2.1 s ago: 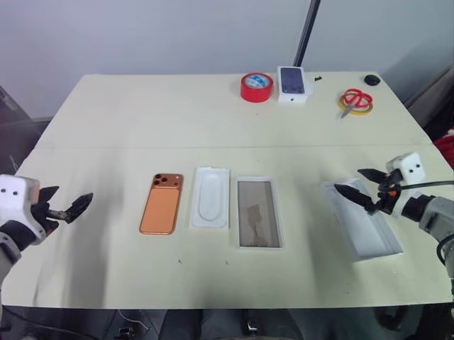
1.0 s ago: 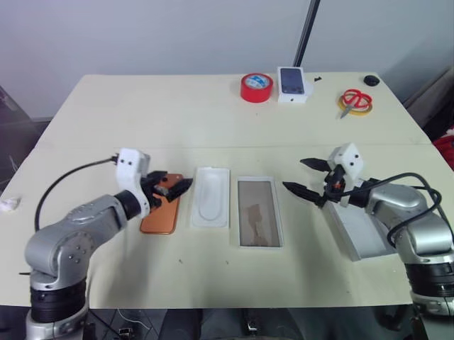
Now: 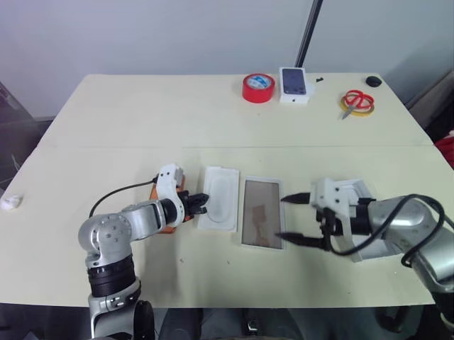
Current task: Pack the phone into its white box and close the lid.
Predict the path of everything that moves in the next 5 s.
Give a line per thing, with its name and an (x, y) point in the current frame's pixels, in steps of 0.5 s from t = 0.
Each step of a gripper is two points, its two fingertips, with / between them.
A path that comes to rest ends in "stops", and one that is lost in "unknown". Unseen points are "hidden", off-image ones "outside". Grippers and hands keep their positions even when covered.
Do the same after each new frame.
white insert tray: (219, 198) (211, 195) (194, 169) (213, 176) (233, 186) (233, 190) (233, 189) stops
white box base: (263, 212) (262, 212) (243, 199) (236, 192) (233, 190) stops
left gripper: (209, 196)/(207, 210) (200, 194)/(196, 206) (181, 169)/(177, 181) (200, 175)/(196, 186) (220, 183)/(214, 191) (210, 183)/(196, 185) (175, 195)/(152, 184) (169, 214)/(148, 197) (146, 196)/(124, 193) (156, 198)/(144, 203) (173, 199)/(152, 208)
right gripper: (275, 234)/(280, 200) (263, 256)/(265, 246) (243, 234)/(245, 229) (252, 220)/(256, 205) (267, 208)/(271, 185) (260, 192)/(263, 179) (233, 179)/(234, 176) (220, 180)/(221, 177) (197, 177)/(198, 173) (181, 201)/(182, 196) (181, 204)/(182, 199)

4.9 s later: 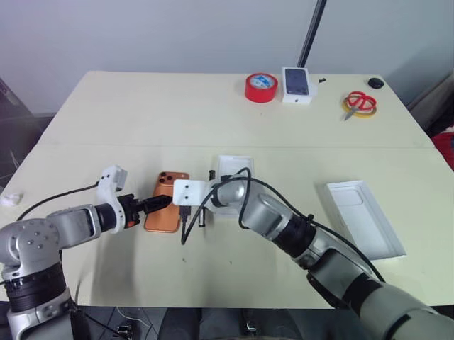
orange phone: (167, 202) (164, 201) (165, 194) (193, 168) (234, 168) (236, 175) (238, 182) (244, 186) (270, 195) (295, 205) (295, 205)
white box base: (232, 187) (232, 187) (232, 187) (236, 187) (237, 187) (238, 187) (239, 186) (244, 187) (270, 196) (296, 207) (295, 206)
white box lid with orange phone print: (362, 219) (362, 219) (362, 219) (365, 221) (366, 221) (367, 222) (368, 222) stops
left gripper: (172, 199)/(152, 208) (174, 200)/(153, 210) (167, 196)/(160, 203) (195, 169)/(189, 176) (229, 168)/(224, 174) (216, 172)/(211, 177) (203, 176)/(199, 179) (215, 182)/(213, 185) (250, 198)/(248, 200) (267, 203)/(264, 205) (247, 187)/(244, 189)
right gripper: (182, 203)/(182, 198) (179, 204)/(180, 200) (180, 202)/(181, 197) (217, 174)/(218, 171) (259, 174)/(261, 171) (264, 174)/(265, 171) (269, 175)/(270, 172) (270, 185)/(271, 182) (286, 200)/(287, 197) (318, 211)/(322, 205) (331, 213)/(344, 199)

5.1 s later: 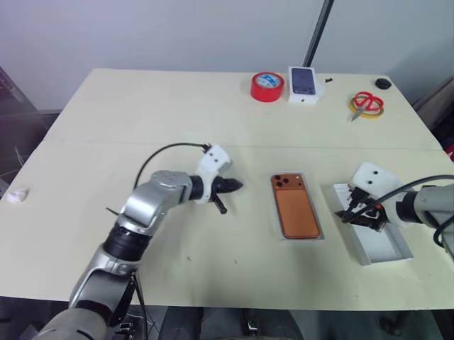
white box lid with orange phone print: (370, 223) (370, 223) (372, 220) (334, 211) (287, 201) (263, 194) (276, 194) (287, 198) (294, 199) (295, 198) (299, 203)
left gripper: (243, 184)/(240, 186) (228, 160)/(226, 162) (236, 210)/(234, 212) (229, 202)/(228, 204) (223, 189)/(222, 191) (236, 187)/(235, 189) (264, 187)/(262, 190) (268, 175)/(266, 178) (267, 198)/(265, 200) (271, 201)/(269, 203) (276, 206)/(273, 208)
right gripper: (334, 213)/(348, 198) (340, 222)/(340, 206) (351, 230)/(348, 223) (318, 216)/(318, 213) (275, 198)/(281, 200) (263, 181)/(270, 185) (304, 174)/(308, 175) (319, 184)/(320, 179) (314, 188)/(314, 184) (313, 198)/(314, 194) (317, 207)/(318, 202)

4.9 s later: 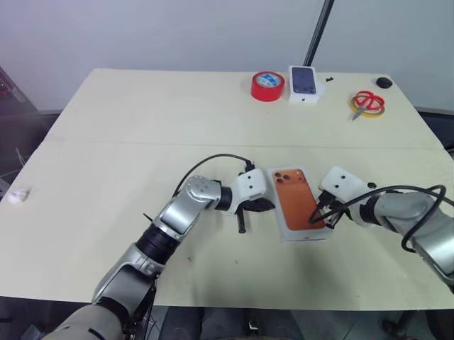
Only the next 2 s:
left gripper: (275, 205)/(273, 208) (277, 206)/(275, 208) (273, 208)/(271, 210) (280, 175)/(278, 178) (273, 174)/(270, 177)
right gripper: (317, 206)/(318, 202) (316, 209)/(317, 205) (316, 211)/(316, 207) (326, 208)/(328, 205) (315, 214)/(316, 211)

